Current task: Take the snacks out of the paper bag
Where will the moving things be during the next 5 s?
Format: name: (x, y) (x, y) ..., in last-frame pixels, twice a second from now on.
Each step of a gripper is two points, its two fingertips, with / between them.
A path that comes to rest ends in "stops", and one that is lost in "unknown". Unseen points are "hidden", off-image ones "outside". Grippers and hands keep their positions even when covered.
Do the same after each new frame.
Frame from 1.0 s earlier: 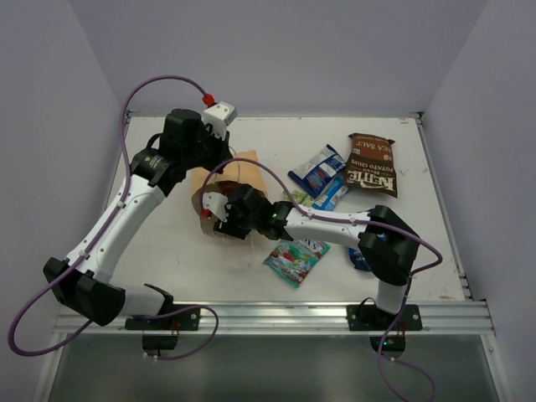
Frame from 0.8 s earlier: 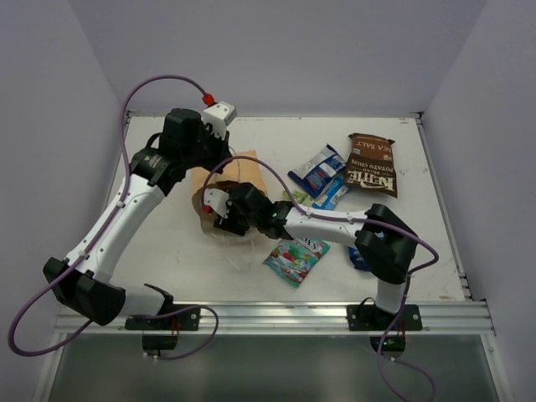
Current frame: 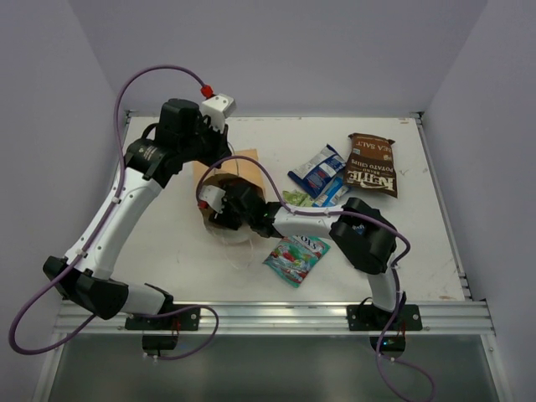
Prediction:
brown paper bag: (229, 193) (234, 184) (232, 186) (233, 186) (234, 187) (244, 181) (245, 180) (234, 192) (238, 189) (212, 167) (195, 174)
purple Fox's candy packet: hidden (241, 180) (240, 180) (240, 179) (240, 179) hidden (253, 179) hidden (237, 200) (281, 134) (280, 157)
robot's left gripper: (231, 154)/(231, 154) (231, 153)/(231, 153) (227, 149)/(227, 149) (230, 146)/(230, 146) (232, 149)/(232, 149) (234, 148)/(234, 148) (233, 146)/(233, 146) (234, 142)/(234, 142) (230, 142)/(230, 142) (194, 136)/(194, 136) (186, 140)/(186, 140)
robot's right gripper: (224, 216)/(231, 199) (229, 203)/(230, 203) (235, 198)/(235, 198) (229, 219)/(237, 198) (229, 214)/(238, 193) (235, 198)/(242, 186) (245, 188)/(245, 188) (241, 187)/(241, 187) (247, 192)/(247, 191) (293, 123)/(293, 123) (274, 147)/(281, 141)

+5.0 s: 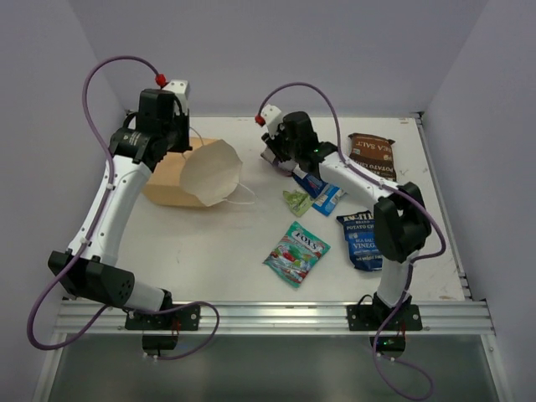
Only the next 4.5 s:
brown paper bag: (194, 174) (216, 173) (211, 180) (206, 185) (202, 187) (198, 188) stops
purple Fox's candy packet: (280, 159) (261, 172) stops
robot's left gripper: (186, 140)/(186, 140) (202, 117)/(202, 117) (199, 138)/(199, 138) (175, 143)/(175, 143) (162, 158)/(162, 158) (155, 160)/(162, 157) (149, 160)/(178, 151) (130, 137)/(163, 130) (87, 91)/(132, 85) (76, 88)/(124, 81)
robot's right gripper: (274, 148)/(281, 141) (275, 161)/(297, 145) (290, 181)/(315, 167) (297, 179)/(323, 165) (298, 180)/(324, 166) (297, 179)/(323, 165) (297, 180)/(323, 165) (339, 123)/(379, 118) (452, 93)/(503, 108) (531, 126)/outside

